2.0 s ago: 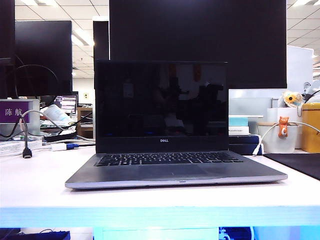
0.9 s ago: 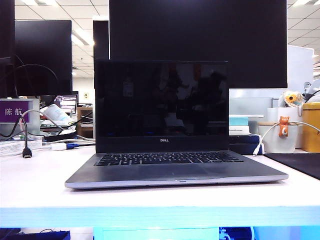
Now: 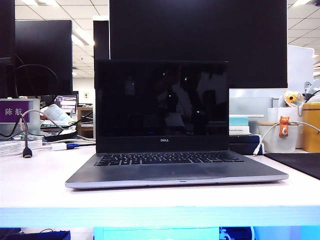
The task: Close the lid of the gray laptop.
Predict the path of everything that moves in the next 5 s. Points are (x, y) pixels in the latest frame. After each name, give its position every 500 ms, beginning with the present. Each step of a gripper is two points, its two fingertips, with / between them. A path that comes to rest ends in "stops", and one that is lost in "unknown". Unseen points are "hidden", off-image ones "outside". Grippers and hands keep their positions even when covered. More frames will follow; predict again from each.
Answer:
robot's left gripper: outside (56, 4)/(56, 4) (85, 32)/(85, 32) (100, 44)/(100, 44) (115, 68)/(115, 68) (122, 72)/(122, 72) (128, 63)/(128, 63) (129, 52)/(129, 52) (129, 70)/(129, 70) (142, 76)/(142, 76) (126, 91)/(126, 91)
robot's right gripper: outside (278, 13)/(278, 13) (273, 30)/(273, 30) (267, 23)/(267, 23) (265, 28)/(265, 28) (265, 28)/(265, 28) (266, 29)/(266, 29) (265, 33)/(265, 33) (265, 33)/(265, 33) (266, 35)/(266, 35) (266, 40)/(266, 40)

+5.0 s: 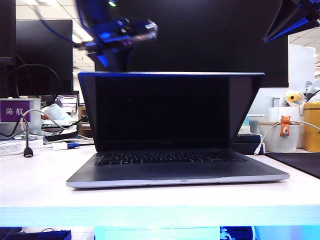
gray laptop: (173, 131) (174, 146) (174, 152) (174, 159) (174, 165) stops
robot's left gripper: (126, 91)/(126, 91) (114, 119)/(114, 119) (109, 120)/(109, 120) (101, 142)/(101, 142) (106, 92)/(106, 92) (39, 40)/(39, 40) outside outside outside outside outside
robot's right gripper: (266, 40)/(266, 40) (266, 40)/(266, 40) (267, 41)/(267, 41) (268, 43)/(268, 43) (268, 43)/(268, 43) (263, 38)/(263, 38) (270, 24)/(270, 24) outside outside outside outside

